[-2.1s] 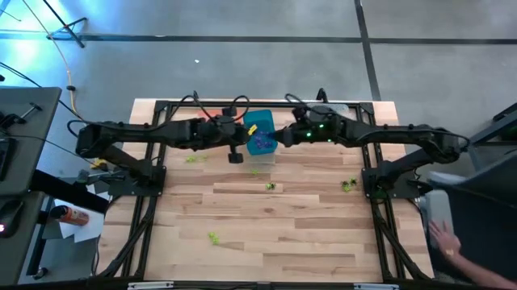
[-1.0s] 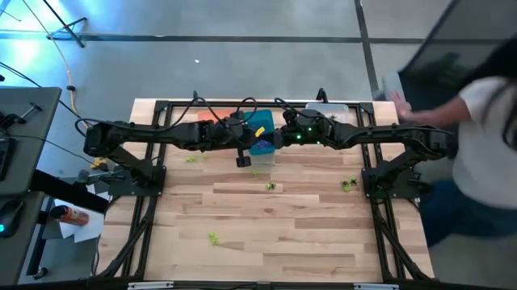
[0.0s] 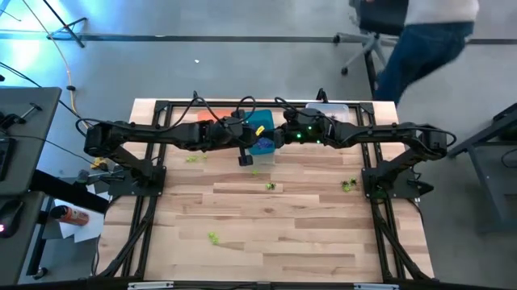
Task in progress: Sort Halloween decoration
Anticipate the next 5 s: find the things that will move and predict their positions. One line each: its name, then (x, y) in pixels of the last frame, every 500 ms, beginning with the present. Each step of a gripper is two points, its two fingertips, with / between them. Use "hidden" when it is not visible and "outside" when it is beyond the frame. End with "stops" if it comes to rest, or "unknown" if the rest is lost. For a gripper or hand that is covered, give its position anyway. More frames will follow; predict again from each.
black toy spider: (258, 135) (259, 135) (259, 135) (282, 127) (304, 120) (317, 116) hidden (326, 120) (326, 120) hidden hidden
black office chair: (378, 14) (355, 9) (333, 3) hidden hidden hidden hidden hidden hidden hidden hidden
robot's left gripper: (261, 136)/(261, 136) (261, 134)/(261, 134) (261, 134)/(261, 134) (238, 118)/(241, 125) (211, 127)/(217, 133) stops
robot's right gripper: (262, 133)/(264, 133) (263, 135)/(265, 134) (263, 134)/(264, 134) (281, 126)/(281, 126) (313, 121)/(313, 121) (324, 111)/(324, 111) (313, 122)/(313, 122) (311, 119)/(315, 119) (307, 107)/(314, 106) (288, 150)/(289, 144) (279, 166)/(281, 157)

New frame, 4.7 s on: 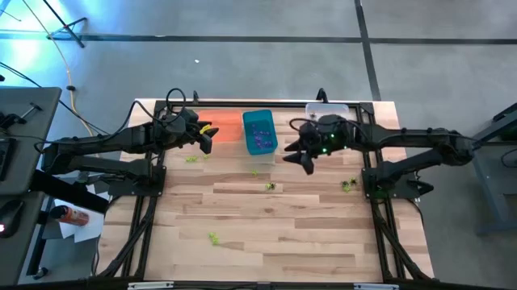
small green toy: (270, 187) (270, 187) (270, 187) hidden hidden (272, 174) stops
robot's right gripper: (283, 158)/(285, 150) (277, 181)/(275, 170) (273, 192)/(271, 182) (275, 190)/(273, 182) (280, 183)/(280, 183) (298, 180)/(298, 180) (323, 123)/(323, 123) (334, 115)/(334, 115) (335, 117)/(335, 117) (334, 125)/(334, 125) (332, 126)/(336, 125)

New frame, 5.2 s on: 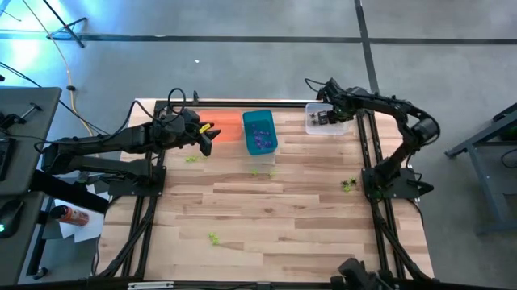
black toy spider: (345, 184) (345, 184) (345, 184) hidden hidden hidden hidden hidden hidden (277, 137) (290, 131)
small green toy: (345, 185) (345, 185) (345, 185) hidden (345, 185) (345, 183) (332, 184) stops
robot's left gripper: (214, 125)/(220, 131) (214, 125)/(219, 130) (213, 123)/(219, 128) (213, 122)/(219, 127) (214, 122)/(219, 127) (213, 121)/(219, 127) (213, 121)/(219, 127) (213, 121)/(219, 126) (223, 122)/(227, 129) stops
robot's right gripper: (334, 122)/(341, 120) (315, 122)/(322, 121) (334, 182)/(342, 178) (340, 184)/(348, 183) (339, 183)/(346, 182) (340, 180)/(342, 179) (333, 170)/(333, 170) (319, 124)/(319, 124) (289, 117)/(289, 117) (278, 137)/(278, 137) (289, 105)/(289, 105)

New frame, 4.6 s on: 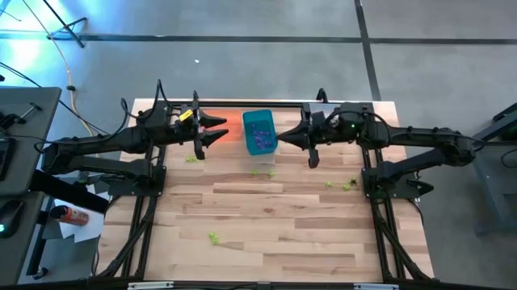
black toy spider: (277, 137) (293, 129) (309, 121) (322, 116) (322, 118) (322, 118) (322, 118) hidden hidden hidden hidden
robot's right gripper: (278, 137)/(278, 137) (299, 100)/(299, 100) (320, 108)/(320, 108) (321, 114)/(321, 114) (320, 115)/(320, 115) (317, 110)/(325, 108) (298, 93)/(304, 88) (285, 115)/(287, 106) (285, 117)/(287, 108) (326, 153)/(333, 147) (323, 163)/(329, 155)

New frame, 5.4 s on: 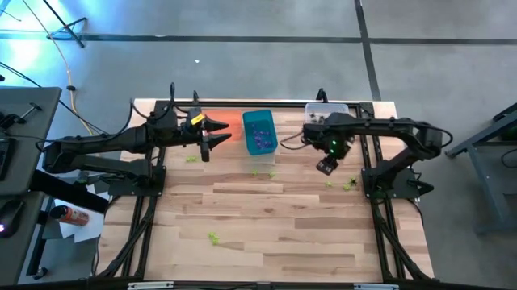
robot's right gripper: (334, 168)/(340, 160) (348, 176)/(355, 170) (347, 175)/(356, 170) (348, 178)/(356, 176) (351, 177)/(354, 177) (351, 171)/(355, 172) (352, 173)/(356, 176) (355, 176)/(359, 179) (354, 177)/(358, 180) (353, 177)/(355, 178) (353, 178)/(354, 178)

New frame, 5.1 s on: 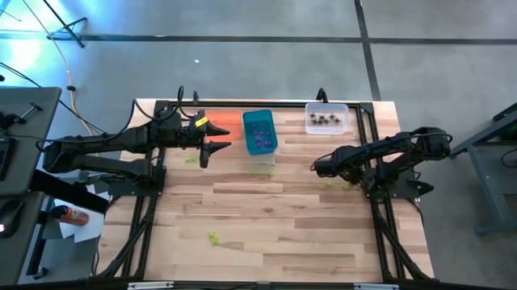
robot's right gripper: (352, 178)/(354, 179) (352, 177)/(355, 179) (352, 178)/(355, 180) (353, 179)/(353, 180) (345, 172)/(345, 172) (316, 122)/(316, 122) (317, 97)/(317, 97) (316, 117)/(316, 117) (316, 118)/(316, 118) (317, 118)/(318, 118) (311, 110)/(320, 109)

